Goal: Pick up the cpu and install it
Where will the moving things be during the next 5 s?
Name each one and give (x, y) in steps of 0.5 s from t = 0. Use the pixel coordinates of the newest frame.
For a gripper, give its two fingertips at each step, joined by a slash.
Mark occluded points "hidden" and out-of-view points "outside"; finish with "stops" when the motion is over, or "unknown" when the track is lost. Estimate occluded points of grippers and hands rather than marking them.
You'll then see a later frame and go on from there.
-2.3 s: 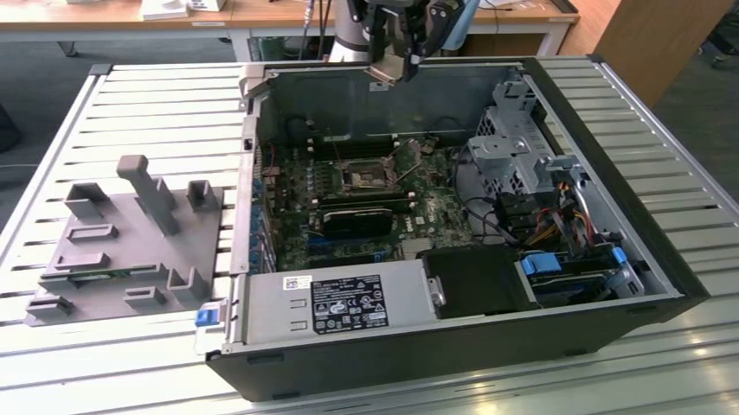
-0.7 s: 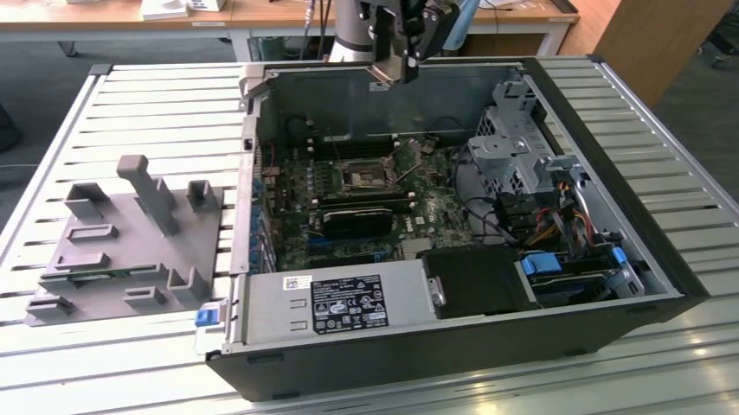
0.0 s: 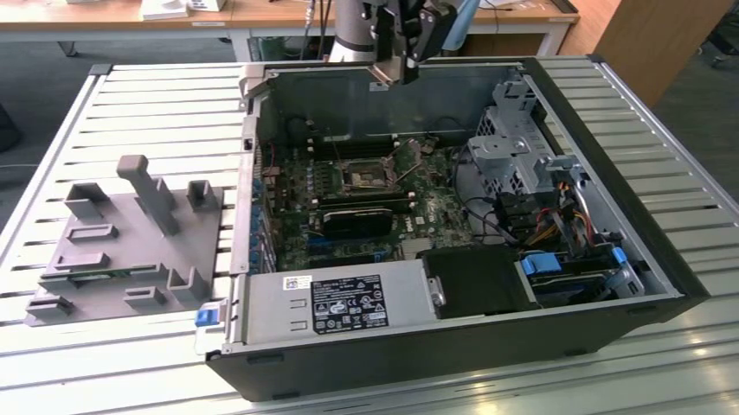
gripper: (405, 96)/(384, 77) (405, 97)/(385, 77) (405, 98)/(386, 77) (404, 98)/(387, 78) (404, 99)/(388, 78) (403, 99)/(389, 78) (403, 100)/(391, 78) (402, 101)/(392, 79) (401, 102)/(394, 80) (396, 103)/(391, 81) (392, 105)/(387, 82)

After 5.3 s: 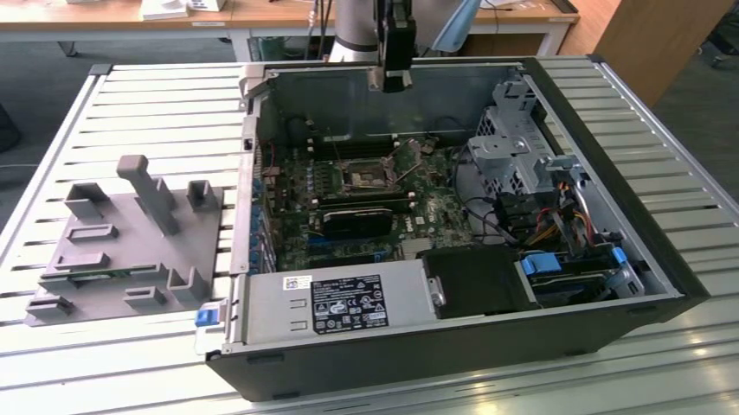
square silver CPU: (389, 78) (388, 81) (388, 84) (388, 87) (388, 89) (388, 90) (388, 92) stops
gripper: (391, 106)/(386, 84) (390, 109)/(386, 87) (390, 112)/(385, 89) (389, 115)/(385, 92) (389, 117)/(385, 94) (389, 118)/(384, 96) (389, 119)/(384, 97) stops

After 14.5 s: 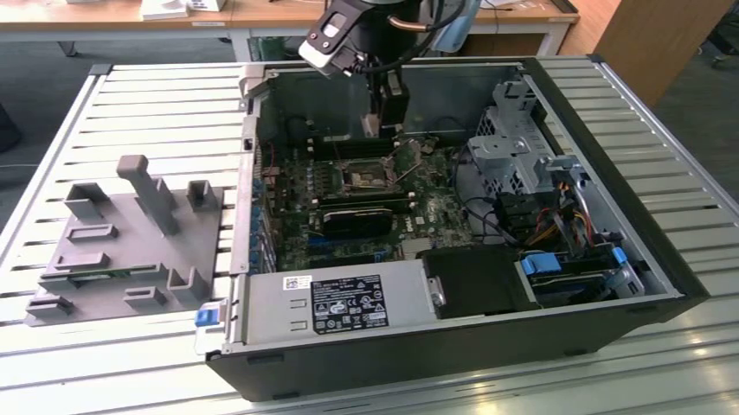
square silver CPU: (381, 124) (381, 126) (380, 127) (380, 128) (380, 129) (379, 130) (379, 132) (378, 133) stops
gripper: (385, 149)/(378, 127) (385, 150)/(377, 128) (384, 152)/(378, 131) (384, 153)/(377, 132) (384, 154)/(377, 133) (384, 155)/(377, 134) (383, 156)/(377, 135) (383, 157)/(377, 136) (383, 158)/(377, 137) stops

